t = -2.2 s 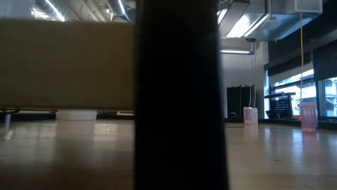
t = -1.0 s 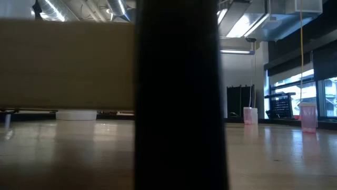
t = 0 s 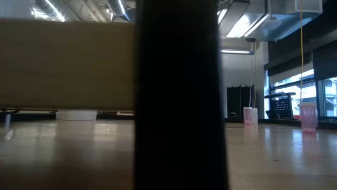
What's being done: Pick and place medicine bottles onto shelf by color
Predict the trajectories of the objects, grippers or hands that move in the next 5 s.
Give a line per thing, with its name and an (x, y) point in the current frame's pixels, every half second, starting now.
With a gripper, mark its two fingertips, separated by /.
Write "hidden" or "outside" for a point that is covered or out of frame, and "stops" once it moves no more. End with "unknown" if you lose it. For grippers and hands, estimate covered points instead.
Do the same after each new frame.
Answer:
green translucent medicine bottle: hidden hidden hidden hidden hidden (336, 112) (328, 109) (297, 73) (226, 49) hidden hidden
right gripper: outside outside outside outside (334, 94)/(336, 87) (322, 96)/(336, 88) (307, 90)/(336, 81) (274, 60)/(294, 47) (223, 33)/(237, 28) outside outside

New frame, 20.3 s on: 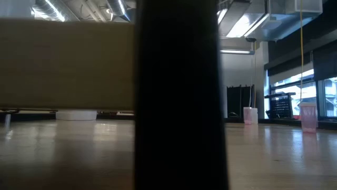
left gripper: outside outside outside (82, 18)/(86, 7) (82, 18)/(86, 7) (82, 18)/(86, 7) (83, 19)/(87, 8) (84, 19)/(89, 8) (87, 16)/(92, 5) (91, 13)/(95, 1) (91, 13)/(95, 1)
right gripper: outside outside outside outside (280, 39)/(295, 37) (291, 84)/(304, 84) (295, 92)/(308, 91) (298, 99)/(312, 98) (300, 105)/(315, 104) (302, 116)/(317, 114) (301, 115)/(315, 114)

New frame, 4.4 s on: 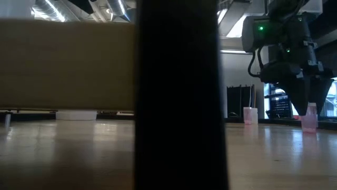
pink translucent medicine bottle: (309, 117) (309, 117) (294, 107) (272, 91) hidden hidden hidden hidden hidden hidden hidden
right gripper: (302, 116)/(318, 114) (301, 115)/(315, 114) (287, 104)/(299, 104) (265, 88)/(276, 89) outside outside outside outside outside outside outside

